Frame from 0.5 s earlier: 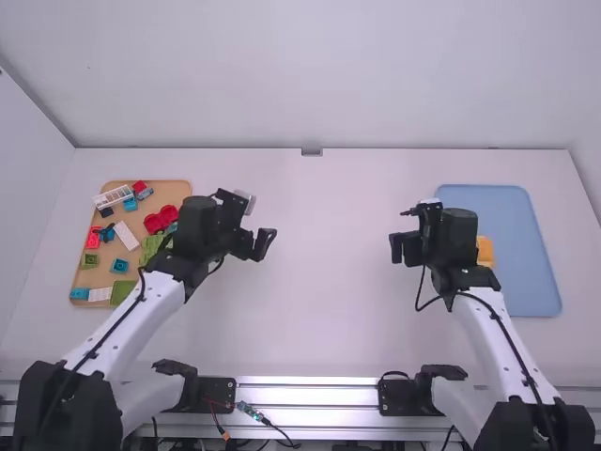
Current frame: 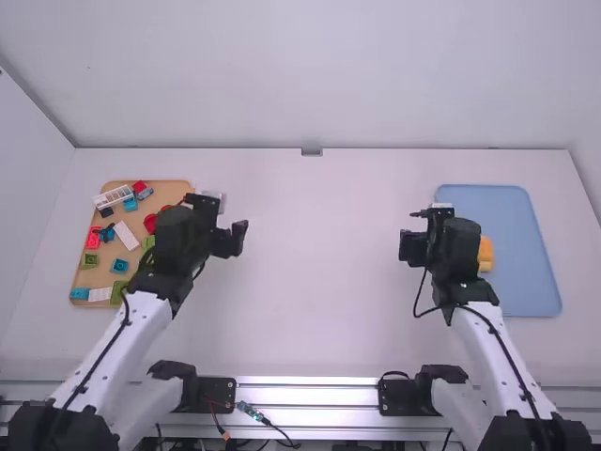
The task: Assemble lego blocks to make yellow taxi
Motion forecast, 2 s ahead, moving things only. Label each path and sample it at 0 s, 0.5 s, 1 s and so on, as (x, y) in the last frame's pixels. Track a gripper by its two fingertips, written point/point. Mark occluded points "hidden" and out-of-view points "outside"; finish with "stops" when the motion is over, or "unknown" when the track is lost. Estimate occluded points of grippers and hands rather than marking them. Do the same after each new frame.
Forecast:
robot's left gripper: (213, 214)/(245, 222) (192, 248)/(214, 249) (201, 278)/(209, 279) (199, 265)/(199, 265) (194, 259)/(194, 259)
robot's right gripper: (401, 231)/(436, 229) (410, 259)/(433, 259) (416, 277)/(424, 278) (427, 265)/(427, 265) (432, 259)/(432, 259)

